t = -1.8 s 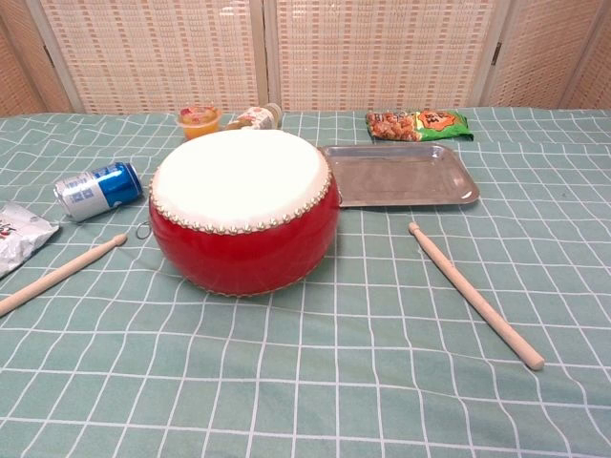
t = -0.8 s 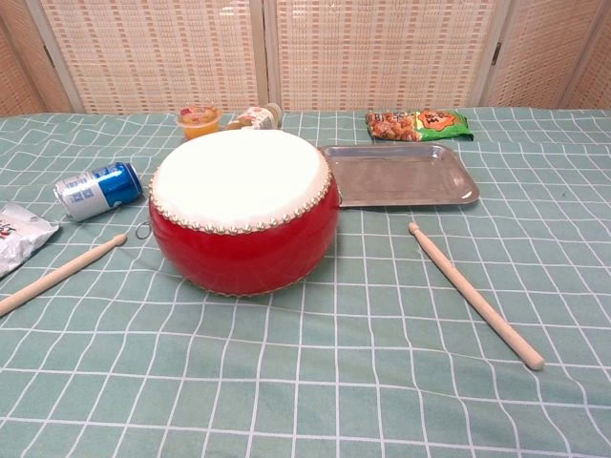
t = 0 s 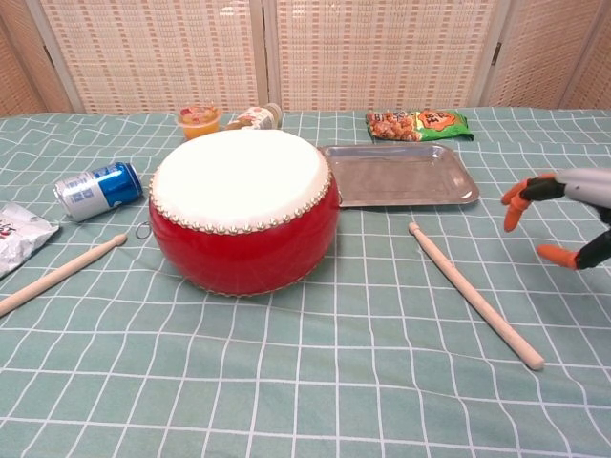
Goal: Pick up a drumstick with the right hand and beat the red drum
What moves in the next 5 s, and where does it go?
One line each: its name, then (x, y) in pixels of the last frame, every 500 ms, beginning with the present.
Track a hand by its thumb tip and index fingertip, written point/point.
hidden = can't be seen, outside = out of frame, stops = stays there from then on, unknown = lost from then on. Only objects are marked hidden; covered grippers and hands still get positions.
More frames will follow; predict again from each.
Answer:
wooden drumstick: (476, 296) (476, 296) (463, 292) (452, 288) (453, 281) (453, 266) (452, 262) (451, 262) (451, 241) (459, 196) (487, 174)
right robot hand with orange fingertips: (538, 250)/(508, 229) (474, 255)/(452, 239) (443, 267)/(418, 247) (432, 284)/(401, 249) (482, 290)/(443, 223) (474, 266)/(449, 215) (429, 260)/(419, 233) (411, 265)/(405, 249) (414, 239)/(410, 226) (442, 170)/(440, 157) (490, 145)/(487, 136)

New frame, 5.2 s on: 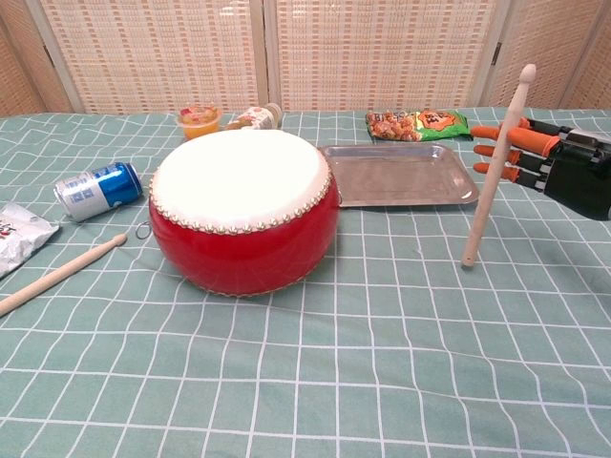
wooden drumstick: (498, 166) (514, 164) (537, 177) (565, 198) (553, 190) (498, 207) (516, 212) (530, 169) (480, 115) (391, 108) (343, 120)
right robot hand with orange fingertips: (509, 135)/(506, 128) (525, 134)/(518, 126) (560, 132)/(531, 136) (553, 160)/(527, 166) (513, 197)/(501, 205) (478, 214)/(467, 239) (475, 209)/(519, 249) (484, 172)/(537, 218) (445, 144)/(500, 142) (378, 134)/(416, 124) (344, 139)/(370, 128)

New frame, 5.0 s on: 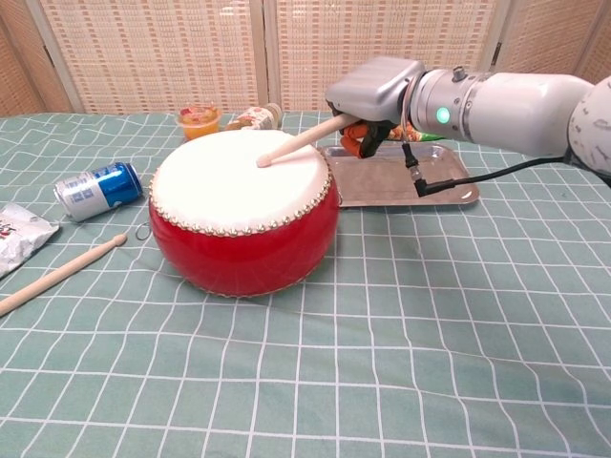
wooden drumstick: (342, 121) (348, 116) (352, 100) (360, 116) (355, 98) (355, 122) (352, 78) (357, 129) (352, 87) (353, 103) (358, 131)
right robot hand with orange fingertips: (343, 140)/(368, 129) (347, 140)/(377, 130) (349, 126)/(383, 118) (357, 139)/(388, 132) (353, 124)/(386, 118) (353, 144)/(384, 137) (348, 107)/(383, 101) (356, 149)/(385, 142) (348, 116)/(381, 110) (351, 128)/(383, 121) (357, 152)/(386, 145)

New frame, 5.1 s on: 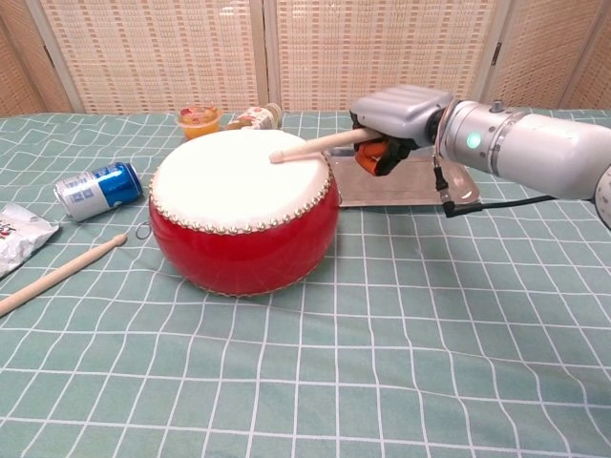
wooden drumstick: (359, 135) (351, 107) (355, 125) (353, 98) (371, 124) (412, 114) (409, 144) (405, 159) (406, 155) (397, 142) (411, 159)
right robot hand with orange fingertips: (358, 156)/(387, 148) (351, 130)/(383, 124) (355, 145)/(385, 138) (351, 123)/(385, 118) (369, 145)/(398, 140) (403, 139)/(432, 131) (405, 165)/(425, 156) (401, 180)/(411, 170) (403, 184)/(405, 163) (399, 184)/(391, 144) (452, 151)/(428, 91)

